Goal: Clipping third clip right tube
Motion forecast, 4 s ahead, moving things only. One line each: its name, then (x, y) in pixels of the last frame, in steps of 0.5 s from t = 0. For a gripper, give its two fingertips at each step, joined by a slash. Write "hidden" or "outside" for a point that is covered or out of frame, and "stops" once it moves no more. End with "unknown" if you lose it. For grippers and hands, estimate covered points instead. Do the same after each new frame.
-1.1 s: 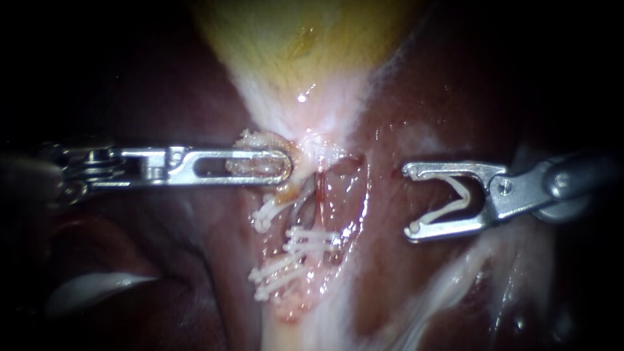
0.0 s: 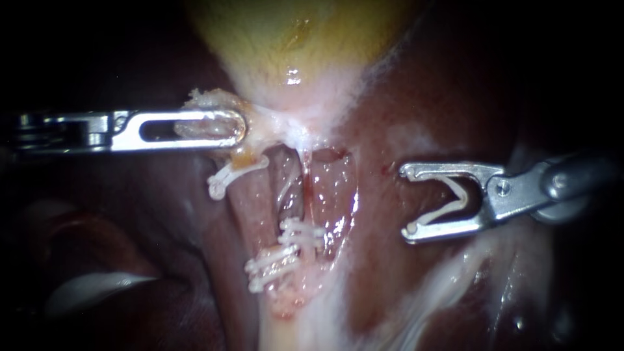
white surgical clip: (436, 201) (390, 195) (344, 190) (330, 192) (316, 194) (304, 196) stops
right gripper: (400, 171)/(403, 235) (359, 168)/(356, 225) (318, 165)/(309, 215) (301, 169)/(295, 218) (285, 172)/(281, 221) (272, 176)/(270, 222) (272, 179)/(270, 214) (273, 182)/(271, 207) (273, 184)/(271, 201)

